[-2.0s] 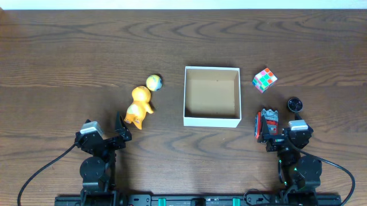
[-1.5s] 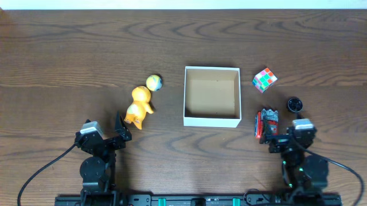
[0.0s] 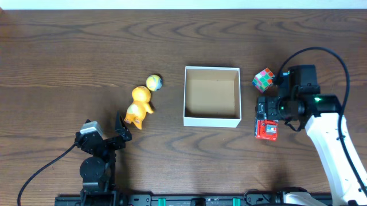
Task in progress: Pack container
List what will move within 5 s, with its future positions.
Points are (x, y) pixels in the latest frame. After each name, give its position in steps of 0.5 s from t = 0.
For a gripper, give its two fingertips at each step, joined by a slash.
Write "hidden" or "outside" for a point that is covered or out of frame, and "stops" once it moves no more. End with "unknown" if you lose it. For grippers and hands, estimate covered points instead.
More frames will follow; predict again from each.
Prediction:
red toy truck: (267, 124) (267, 124) (267, 124) (260, 107) (254, 89) (228, 89) (217, 96) (222, 101) (225, 102) (221, 103) (221, 103)
robot's right gripper: (257, 109)/(285, 109) (256, 118)/(282, 118) (261, 124)/(278, 125) (263, 123)/(278, 124) (253, 91)/(269, 90) (221, 87)/(236, 84) (211, 97)/(226, 94) (217, 101)/(232, 99) (216, 103)/(234, 101) (211, 99)/(230, 96) (239, 77)/(263, 77)

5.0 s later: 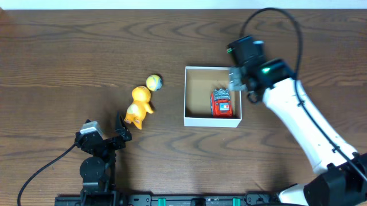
multicoloured puzzle cube: hidden (264, 80) (264, 80) (264, 80) (264, 80) (265, 79) (268, 70) (260, 53) (225, 71) (215, 75) (205, 79)
robot's right gripper: (239, 77)/(263, 77) (264, 63)/(294, 64) (269, 76)/(296, 67) (266, 80)/(287, 62) (259, 84)/(281, 71) (258, 84)/(277, 75) (264, 77)/(276, 72) (255, 58)/(269, 50) (222, 79)/(233, 68) (209, 85)/(219, 74) (199, 88)/(207, 77)

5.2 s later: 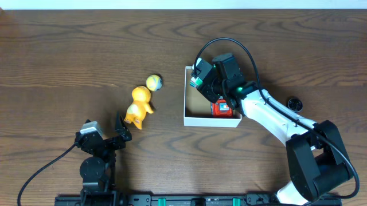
small black wheel: (295, 105) hidden hidden (295, 105) (295, 105) (294, 105) hidden hidden hidden hidden (222, 84)
robot's right gripper: (199, 86)/(207, 76) (196, 89)/(211, 71) (238, 78)/(266, 68) (298, 88)/(329, 96) (289, 95)/(316, 104) (283, 103)/(304, 109) (287, 104)/(299, 107) (263, 74)/(277, 73) (223, 75)/(236, 70) (220, 80)/(239, 72) (231, 74)/(254, 67)

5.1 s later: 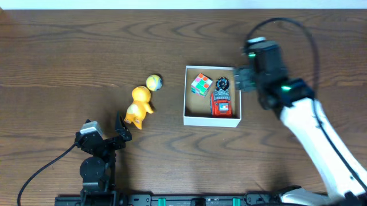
orange animal toy: (139, 107) (139, 107) (139, 107) (139, 107) (139, 107) (139, 107) (158, 104) (183, 100) (208, 95) (214, 96) (206, 102)
robot's left gripper: (89, 119)/(118, 113) (89, 119)/(118, 113) (89, 119)/(118, 113) (100, 118)/(129, 116) (103, 102)/(133, 100) (120, 110)/(146, 108) (138, 115)/(139, 115) (149, 108)/(150, 109) (199, 101)/(200, 102) (205, 99)/(205, 100) (193, 101)/(200, 110)
robot's right gripper: (241, 71)/(267, 66) (282, 79)/(314, 83) stops

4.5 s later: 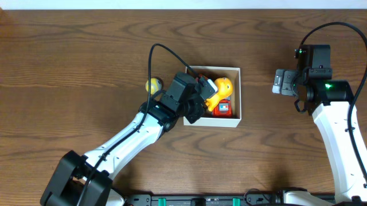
orange animal toy: (214, 96) (206, 102) stops
robot's left gripper: (205, 99)/(205, 100) (193, 101)/(200, 110) (192, 91)/(205, 107) (209, 89)/(215, 96) (215, 89)/(222, 100) (213, 88)/(223, 101) (210, 89)/(217, 97) (204, 93)/(210, 101) (202, 93)/(208, 100) (199, 86)/(212, 101) (195, 83)/(211, 101)

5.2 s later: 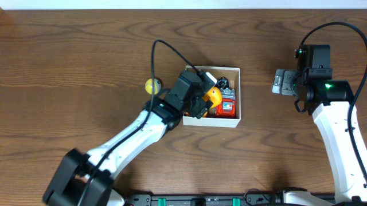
robot's left gripper: (192, 82)/(209, 100) (195, 78)/(213, 95) (213, 84)/(218, 89) (204, 94)/(209, 99) (201, 93)/(206, 98) (196, 90)/(206, 99) (195, 77)/(207, 87) (153, 67)/(178, 77) (132, 69)/(159, 73) (136, 79)/(161, 83) (147, 81)/(151, 82)

